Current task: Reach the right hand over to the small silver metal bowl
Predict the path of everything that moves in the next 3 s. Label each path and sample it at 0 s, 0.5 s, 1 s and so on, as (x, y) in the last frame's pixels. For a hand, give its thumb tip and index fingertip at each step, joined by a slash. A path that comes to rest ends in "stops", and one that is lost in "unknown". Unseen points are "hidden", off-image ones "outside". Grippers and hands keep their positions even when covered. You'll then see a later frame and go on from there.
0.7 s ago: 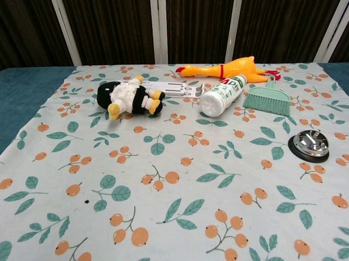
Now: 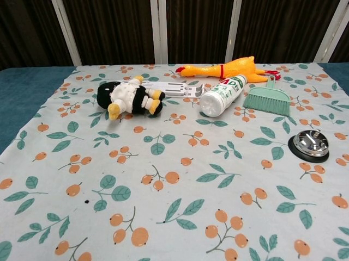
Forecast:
robot hand with orange fingertip: outside outside (348, 119)/(324, 93) (317, 126)/(292, 98) (303, 136)/(280, 109) (307, 142)/(283, 118) (303, 151)/(279, 124)

